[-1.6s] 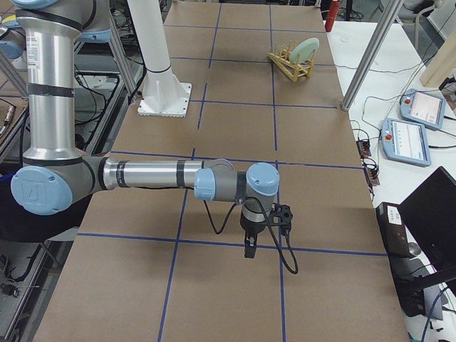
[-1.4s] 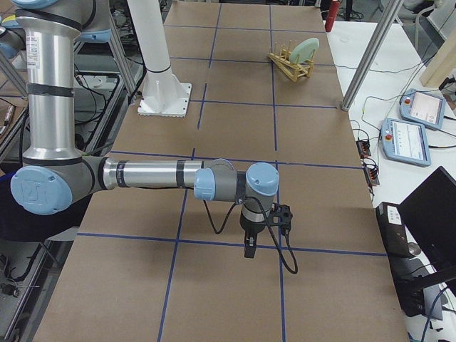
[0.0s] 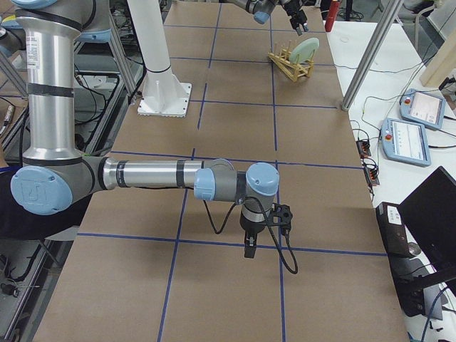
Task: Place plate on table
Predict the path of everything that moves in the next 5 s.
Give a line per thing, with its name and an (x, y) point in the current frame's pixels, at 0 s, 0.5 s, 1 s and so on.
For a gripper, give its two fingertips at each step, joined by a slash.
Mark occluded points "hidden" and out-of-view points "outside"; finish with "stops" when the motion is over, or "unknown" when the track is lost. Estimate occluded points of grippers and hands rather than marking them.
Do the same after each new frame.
pale green plate: (304, 51) (304, 51) (304, 51) (304, 51) (304, 50) (303, 48) (306, 38) (306, 24) (296, 16) (280, 30) (263, 49)
robot's left gripper: (300, 37)/(305, 34) (299, 43)/(305, 39) (300, 46)/(304, 44) (301, 47)/(303, 46) (302, 46)/(303, 46) (303, 42)/(304, 42) (308, 30)/(308, 30) (309, 13)/(310, 13) (299, 6)/(299, 6) (279, 23)/(279, 23) (253, 54)/(253, 55)

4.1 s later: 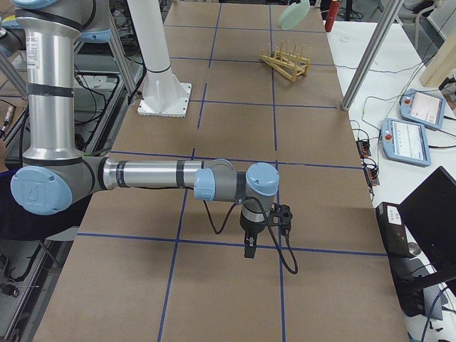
pale green plate: (294, 15) (277, 34) (260, 53) (247, 68) (245, 76) stops
robot's left gripper: (296, 6)/(296, 6) (274, 30)/(274, 30) (250, 58)/(250, 59) (240, 79)/(240, 79) (237, 84)/(235, 87) (240, 75)/(234, 86) (264, 39)/(261, 46) (279, 4)/(276, 11) outside outside outside

